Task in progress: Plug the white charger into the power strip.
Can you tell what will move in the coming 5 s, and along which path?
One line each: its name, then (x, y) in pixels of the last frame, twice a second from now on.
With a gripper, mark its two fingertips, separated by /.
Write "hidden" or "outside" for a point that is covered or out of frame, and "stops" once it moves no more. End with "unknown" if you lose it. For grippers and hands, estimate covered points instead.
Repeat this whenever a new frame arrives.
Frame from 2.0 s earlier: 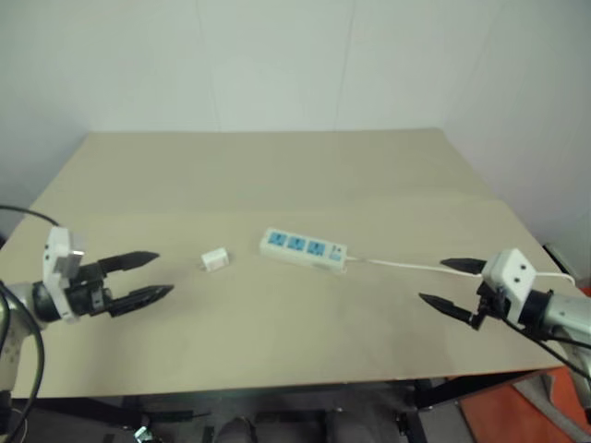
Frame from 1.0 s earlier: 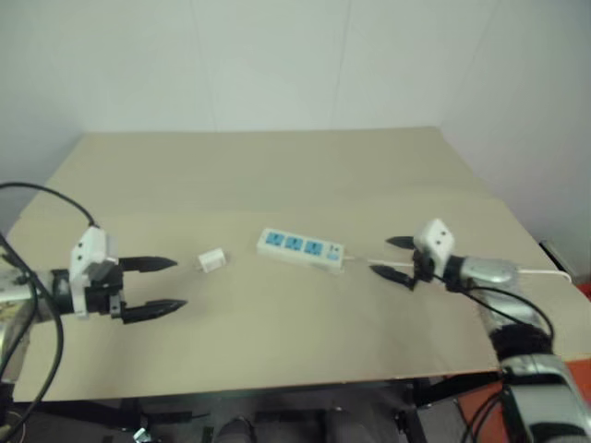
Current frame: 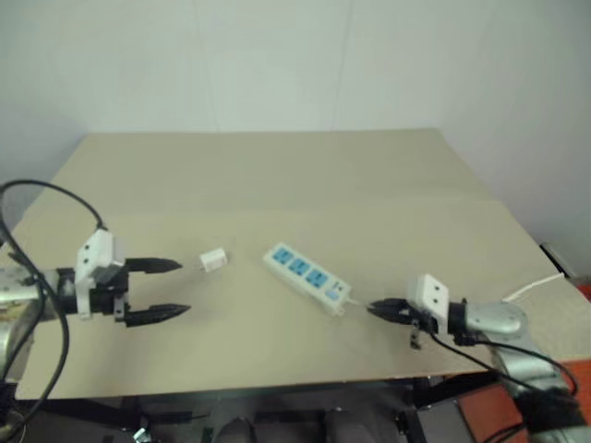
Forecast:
white charger: (213, 260) (213, 260) (213, 260) (213, 260) (213, 260) (213, 260) (211, 261) (206, 262) (200, 263) (196, 264) (194, 265)
white power strip with blue sockets: (307, 278) (308, 282) (309, 281) (307, 283) (307, 284) (307, 286) (301, 291) (284, 305) (268, 318) (262, 316) (260, 316)
left gripper: (183, 266)/(191, 306) (192, 260)/(198, 300) (193, 260)/(198, 300) (200, 263)/(206, 303) (203, 264)/(210, 305) (205, 263)/(211, 304) (210, 262)/(207, 298) (219, 258)/(193, 278) (228, 254)/(179, 258) (218, 271)/(171, 272) (213, 274)/(175, 273)
right gripper: (370, 304)/(367, 308) (374, 285)/(357, 317) (354, 279)/(331, 307) (346, 286)/(327, 315) (338, 287)/(317, 315) (340, 289)/(320, 315) (335, 293)/(318, 319) (321, 297)/(310, 330) (307, 302)/(301, 341) (300, 300)/(294, 338) (298, 300)/(293, 338)

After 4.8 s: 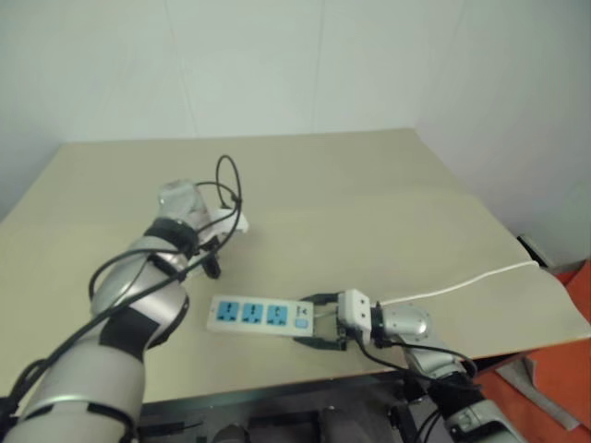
white charger: (194, 265) (194, 265) (229, 256) (260, 244) (268, 275) (271, 287) (275, 300) (275, 300) (274, 301) (272, 304) (271, 307)
left gripper: (215, 278)/(169, 276) (210, 269)/(184, 269) (239, 247)/(230, 251) (264, 224)/(270, 233) (276, 256)/(278, 265) (280, 269)/(282, 279) (284, 281)/(286, 293) (284, 281)/(286, 293) (283, 282)/(285, 295) (281, 286)/(283, 301) (280, 291)/(281, 306)

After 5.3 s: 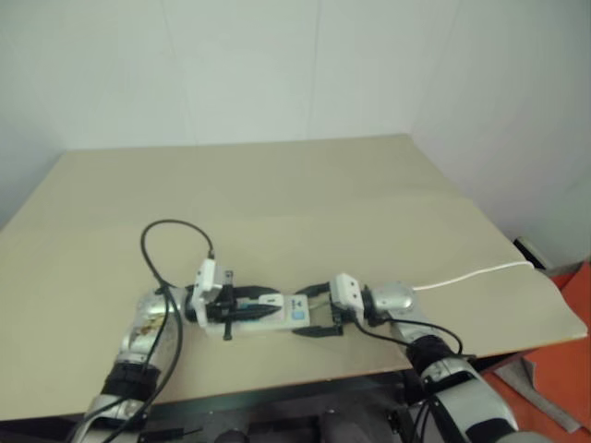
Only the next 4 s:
white charger: (271, 308) (270, 311) (269, 310) (267, 311) (267, 310) (269, 310) (274, 309) (286, 307) (289, 306)
white power strip with blue sockets: (257, 316) (256, 317) (255, 317) (254, 317) (254, 317) (255, 317) (258, 317) (270, 314) (273, 313)
left gripper: (281, 293)/(282, 308) (280, 296)/(281, 313) (278, 294)/(279, 310) (277, 295)/(278, 311) (276, 294)/(277, 311) (240, 282)/(244, 302) (207, 271)/(213, 295) (185, 273)/(192, 297) (161, 291)/(167, 317)
right gripper: (293, 293)/(291, 331) (292, 295)/(290, 332) (292, 295)/(289, 333) (291, 296)/(289, 333) (291, 295)/(288, 331) (292, 295)/(290, 332) (298, 294)/(297, 332) (337, 289)/(339, 330) (404, 284)/(404, 330)

